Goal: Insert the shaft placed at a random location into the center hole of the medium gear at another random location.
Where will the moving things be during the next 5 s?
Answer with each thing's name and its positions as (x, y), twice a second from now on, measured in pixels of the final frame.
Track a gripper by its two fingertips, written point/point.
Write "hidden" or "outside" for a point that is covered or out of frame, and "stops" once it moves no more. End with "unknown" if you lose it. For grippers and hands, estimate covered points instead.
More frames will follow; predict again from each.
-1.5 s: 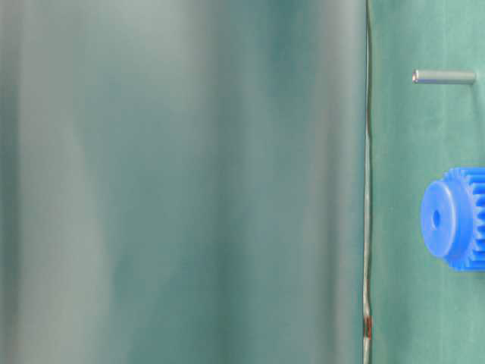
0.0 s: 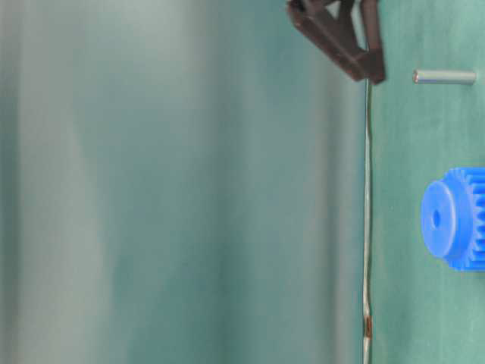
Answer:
silver metal shaft: (444, 77) (444, 77) (442, 77) (444, 77) (404, 79) (372, 91) (376, 151) (389, 215) (412, 218) (432, 219) (447, 219)
black robot gripper: (379, 82)/(360, 79) (431, 86)/(407, 81) (421, 90)/(413, 89) (424, 90)/(416, 89) (383, 92)/(377, 90) (349, 104)/(345, 102) (352, 165)/(347, 161) (363, 230)/(357, 226) (386, 232)/(380, 227) (406, 234)/(399, 229) (421, 233)/(414, 228)

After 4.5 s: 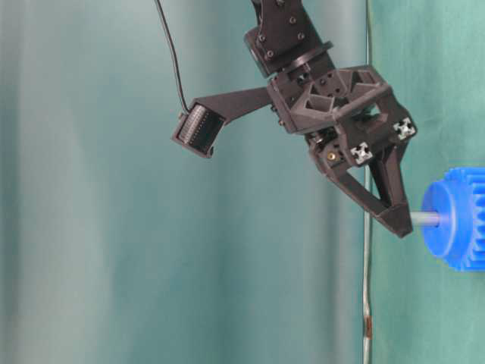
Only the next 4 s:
silver metal shaft: (432, 219) (447, 219) (458, 219) stops
black robot gripper: (406, 234)/(399, 229) (421, 233)/(415, 228) (433, 233)/(426, 227) (434, 233)/(426, 227) (400, 245)/(377, 228) (362, 226)/(347, 209) (343, 180)/(330, 171) (337, 108)/(323, 109) (334, 90)/(320, 93)

